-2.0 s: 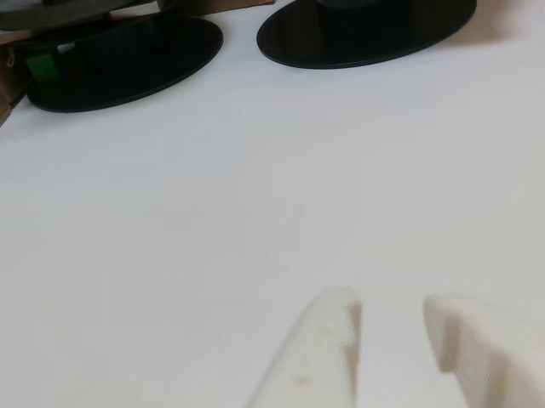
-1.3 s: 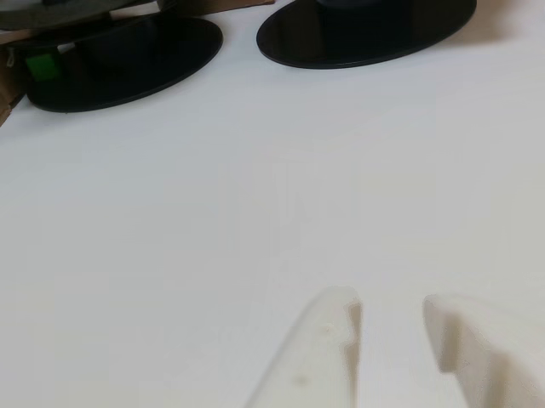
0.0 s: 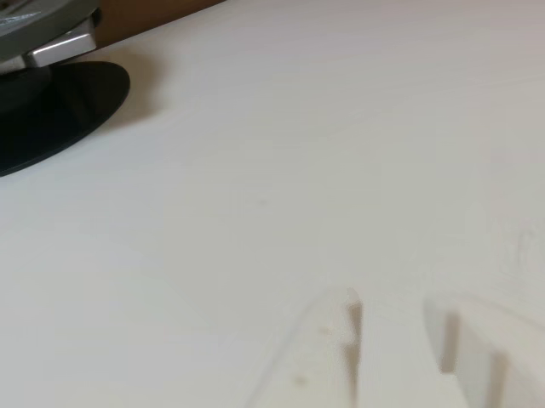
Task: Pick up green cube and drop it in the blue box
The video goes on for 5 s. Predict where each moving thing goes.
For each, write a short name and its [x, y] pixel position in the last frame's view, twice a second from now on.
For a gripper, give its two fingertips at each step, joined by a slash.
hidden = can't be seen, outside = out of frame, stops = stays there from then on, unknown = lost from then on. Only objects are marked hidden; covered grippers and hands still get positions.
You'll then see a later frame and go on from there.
green cube: hidden hidden hidden [330, 310] [324, 304] [335, 333] [357, 327] [336, 241] [333, 213] [372, 196] [382, 192]
white robot gripper: [351, 294]/[430, 301] [351, 294]/[430, 301] [351, 294]/[430, 301] [351, 294]/[430, 301] [351, 294]/[430, 301] [351, 294]/[430, 301] [351, 294]/[430, 301] [351, 294]/[430, 301] [351, 294]/[430, 301] [351, 294]/[430, 301] [351, 294]/[472, 294]

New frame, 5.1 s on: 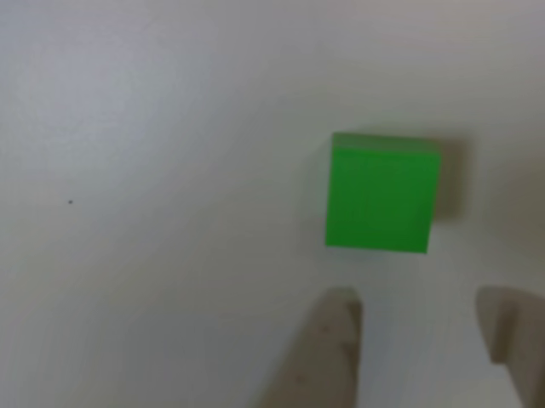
green cube: [382, 192] [378, 180] [454, 225] [470, 257] [471, 258] [482, 277] [496, 298] [499, 302] [483, 301] [466, 300] [460, 299]
white robot gripper: [351, 294]/[482, 292] [351, 294]/[543, 287] [351, 294]/[543, 287] [351, 294]/[543, 287] [351, 294]/[543, 287] [351, 294]/[543, 287] [351, 294]/[543, 287] [351, 294]/[543, 287] [350, 294]/[536, 288] [349, 294]/[527, 288] [349, 294]/[524, 288]

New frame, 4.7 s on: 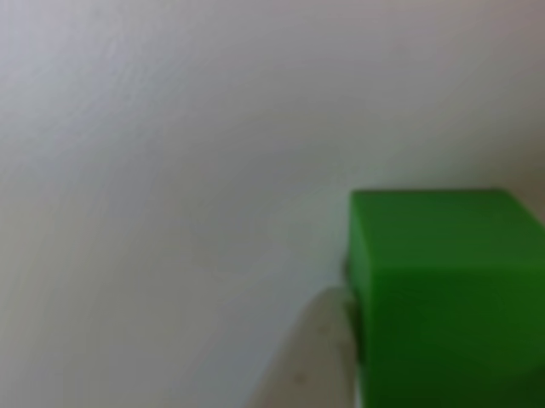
green cube: [460, 299] [460, 299] [460, 299] [460, 299] [460, 299] [460, 299] [460, 299] [460, 299] [405, 243] [336, 172] [267, 101]
white robot gripper: [349, 294]/[524, 288] [349, 294]/[524, 288] [349, 294]/[524, 288] [349, 294]/[524, 288] [349, 294]/[524, 288] [349, 294]/[524, 288] [349, 294]/[524, 288] [349, 294]/[524, 288] [350, 294]/[530, 288] [350, 294]/[537, 288] [351, 294]/[543, 287]

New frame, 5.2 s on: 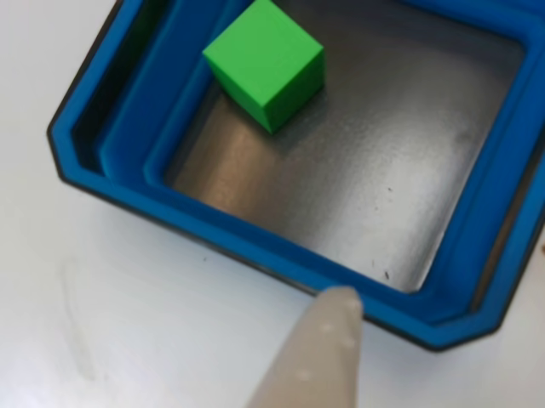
green cube: [267, 63] [337, 36] [407, 31] [463, 122] hidden hidden hidden hidden hidden hidden hidden
white robot gripper: [351, 294]/[543, 287] [351, 294]/[543, 287] [351, 294]/[543, 287] [351, 294]/[543, 287] [351, 294]/[543, 287] [351, 294]/[543, 287] [351, 294]/[533, 289] [351, 294]/[473, 295] [351, 294]/[446, 298] [351, 294]/[443, 298] [351, 294]/[442, 298]

